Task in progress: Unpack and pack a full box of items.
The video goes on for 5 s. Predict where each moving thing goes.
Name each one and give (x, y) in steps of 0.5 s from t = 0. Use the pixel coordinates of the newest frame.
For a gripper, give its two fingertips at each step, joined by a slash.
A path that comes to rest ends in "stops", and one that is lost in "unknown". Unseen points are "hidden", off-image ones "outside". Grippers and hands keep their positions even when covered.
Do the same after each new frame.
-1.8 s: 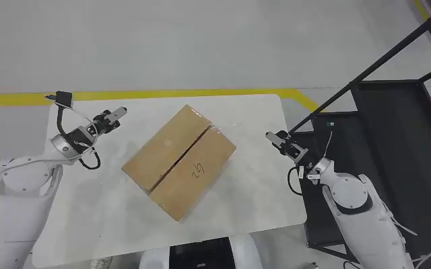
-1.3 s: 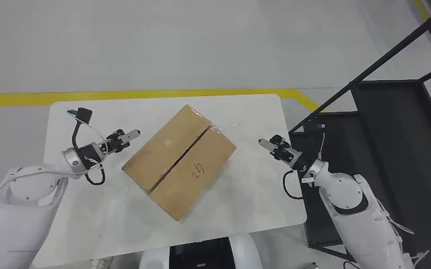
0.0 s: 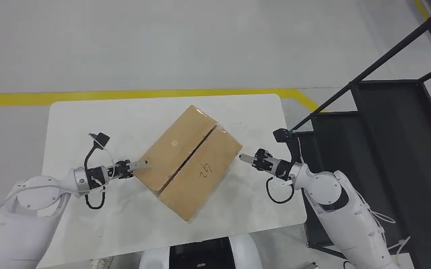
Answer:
brown cardboard box: (187, 163) (189, 162) (190, 162) (187, 165) (182, 170) (180, 170) (180, 168) (181, 167) (182, 166) (181, 165) (178, 167)
robot's left gripper: (136, 167)/(145, 163) (133, 160)/(142, 153) (139, 173)/(147, 169) (136, 158)/(144, 150) (125, 142)/(136, 133) (121, 166)/(130, 157) (127, 145)/(135, 133) (124, 129)/(135, 117) (126, 146)/(138, 133) (132, 125)/(141, 111) (129, 110)/(137, 96)
robot's right gripper: (239, 157)/(256, 155) (243, 147)/(260, 145) (232, 141)/(249, 135) (228, 151)/(243, 144) (222, 168)/(237, 157) (220, 172)/(236, 160) (221, 177)/(237, 166) (222, 176)/(238, 166) (220, 177)/(236, 167) (218, 190)/(234, 177) (215, 193)/(230, 179)

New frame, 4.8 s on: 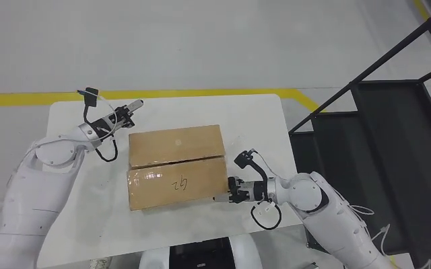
robot's left gripper: (134, 117)/(141, 102) (110, 118)/(121, 104) (80, 131)/(94, 116) (81, 131)/(94, 116) (81, 131)/(94, 116) (81, 131)/(94, 116) (88, 140)/(104, 123) (119, 141)/(131, 123) (141, 134)/(149, 115) (131, 120)/(136, 100) (98, 124)/(100, 106)
robot's right gripper: (213, 200)/(228, 184) (222, 180)/(235, 168) (236, 140)/(246, 131) (235, 143)/(245, 134) (235, 143)/(245, 134) (235, 143)/(245, 134) (235, 143)/(245, 134) (235, 143)/(245, 134) (235, 143)/(245, 134) (235, 143)/(245, 134) (233, 167)/(242, 157)

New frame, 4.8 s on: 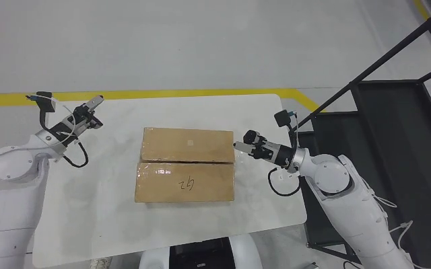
brown cardboard box: (186, 165) (186, 165) (186, 165) (185, 164) (182, 162) (182, 161) (180, 153) (181, 155) (180, 153) stops
robot's left gripper: (101, 116)/(101, 97) (91, 128)/(93, 108) (91, 128)/(92, 108) (91, 128)/(92, 108) (91, 128)/(92, 108) (91, 128)/(92, 108) (86, 130)/(85, 110) (88, 131)/(88, 112) (93, 132)/(93, 112) (91, 131)/(91, 111) (94, 132)/(95, 112)
robot's right gripper: (234, 146)/(245, 137) (231, 181)/(240, 171) (225, 168)/(238, 166) (222, 145)/(231, 150) (219, 115)/(219, 134) (214, 120)/(213, 141) (202, 90)/(207, 109) (195, 88)/(209, 104) (197, 82)/(209, 100) (216, 114)/(218, 122) (223, 141)/(228, 145)

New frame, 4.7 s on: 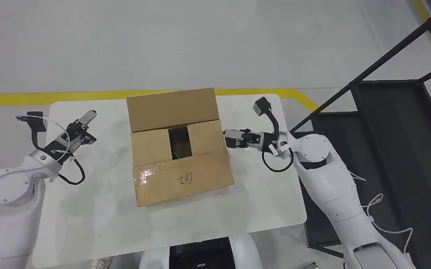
brown cardboard box: (180, 150) (179, 150) (178, 150) (178, 151) (178, 159) (180, 166) (180, 166) (180, 166) (179, 161) (180, 165) (180, 167)
robot's left gripper: (93, 131)/(93, 112) (94, 131)/(94, 112) (93, 132)/(94, 113) (93, 132)/(94, 112) (94, 133)/(95, 113) (93, 134)/(94, 114) (92, 133)/(92, 114) (92, 133)/(92, 114) (92, 133)/(92, 114) (92, 133)/(92, 114) (82, 135)/(81, 114)
robot's right gripper: (225, 133)/(226, 139) (219, 146)/(226, 149) (222, 142)/(230, 144) (225, 153)/(220, 155) (222, 215)/(216, 204) (220, 229)/(226, 209) (215, 230)/(226, 205) (212, 237)/(224, 212) (204, 237)/(219, 212) (199, 236)/(209, 210) (179, 197)/(194, 187)

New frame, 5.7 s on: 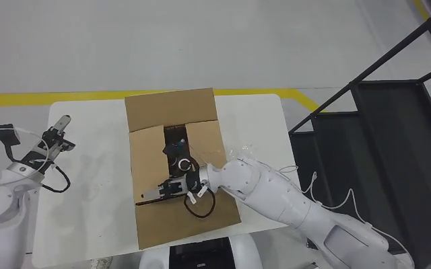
robot's left gripper: (70, 138)/(67, 117) (59, 130)/(49, 107) (37, 123)/(15, 104) (83, 135)/(73, 114) (104, 142)/(101, 120) (70, 125)/(63, 103) (90, 114)/(75, 97) (111, 141)/(126, 127) (129, 149)/(139, 132) (102, 118)/(106, 104) (147, 113)/(159, 108)
robot's right gripper: (142, 197)/(162, 186) (116, 219)/(129, 200) (92, 236)/(120, 209) (91, 235)/(117, 207) (126, 201)/(144, 177) (147, 202)/(162, 181) (158, 194)/(172, 178) (173, 187)/(186, 175) (182, 182)/(194, 172) (184, 182)/(196, 171) (207, 170)/(219, 164)

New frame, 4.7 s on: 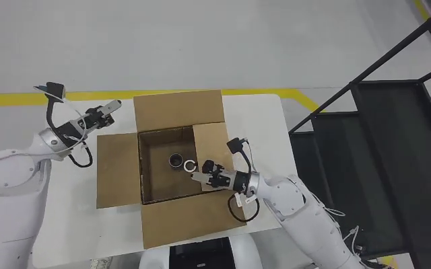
robot's left gripper: (113, 111)/(119, 103) (171, 123)/(185, 119) (188, 140)/(203, 137) (188, 141)/(204, 137) (202, 151)/(218, 144) (220, 138)/(228, 135) (241, 135)/(251, 137) (212, 134)/(222, 138) (157, 137)/(167, 137) (111, 136)/(117, 130) (96, 139)/(104, 132)
robot's right gripper: (192, 177)/(204, 168) (213, 170)/(224, 164) (225, 169)/(232, 163) (225, 169)/(232, 163) (231, 179)/(232, 167) (230, 189)/(226, 171) (232, 178)/(237, 167) (228, 165)/(248, 161) (218, 168)/(241, 163) (201, 169)/(225, 149) (161, 195)/(185, 160)

